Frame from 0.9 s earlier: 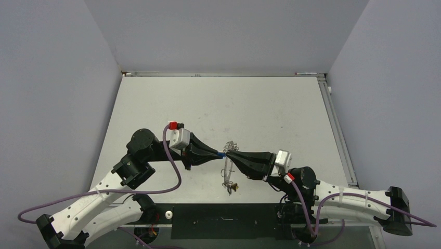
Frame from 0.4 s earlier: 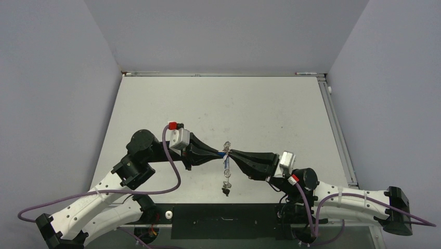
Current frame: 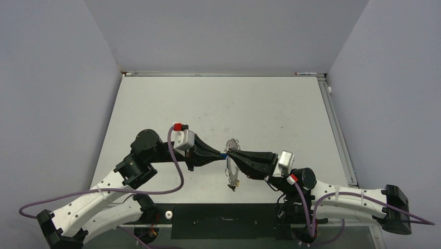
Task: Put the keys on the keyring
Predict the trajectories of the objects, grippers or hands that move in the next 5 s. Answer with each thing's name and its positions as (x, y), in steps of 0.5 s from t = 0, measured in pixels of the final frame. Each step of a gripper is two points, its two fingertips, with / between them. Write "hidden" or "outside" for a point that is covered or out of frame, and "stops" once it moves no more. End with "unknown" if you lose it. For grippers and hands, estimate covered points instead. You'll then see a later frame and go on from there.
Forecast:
large metal keyring with keys: (232, 163) (234, 164) (223, 162) (221, 165) (223, 166) (221, 166) (219, 168) (214, 162) (220, 137) (222, 129) (216, 143)
blue-headed key: (225, 155) (224, 151) (219, 151) (216, 151) (215, 151) (213, 152) (213, 154) (211, 145) hidden hidden (197, 157)
robot's left gripper: (224, 157)/(224, 157) (227, 155)/(227, 155) (218, 152)/(218, 152) (214, 151)/(214, 151) (213, 155)/(213, 155) (212, 155)/(212, 155) (210, 156)/(210, 156) (210, 150)/(210, 150) (212, 123)/(212, 123) (228, 92)/(228, 92) (203, 144)/(203, 144)
robot's right gripper: (229, 151)/(229, 151) (229, 149)/(229, 149) (229, 150)/(229, 150) (227, 152)/(227, 151) (223, 154)/(223, 154) (220, 155)/(220, 155) (221, 156)/(221, 156) (217, 153)/(225, 142) (251, 140)/(262, 136) (270, 138)/(281, 138) (275, 139)/(285, 140)

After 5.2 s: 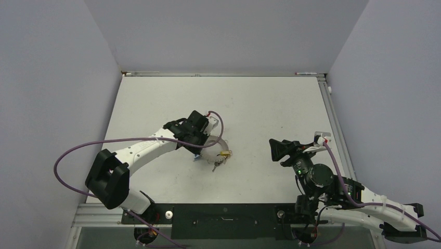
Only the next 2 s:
robot's left gripper: (200, 151)/(200, 151) (181, 144)/(193, 151) (160, 125)/(182, 128) (142, 125)/(165, 124) (144, 125)/(167, 124)
robot's right gripper: (271, 140)/(281, 140) (269, 140)/(282, 141) (257, 139)/(275, 140) (264, 133)/(284, 136) (266, 135)/(286, 140)

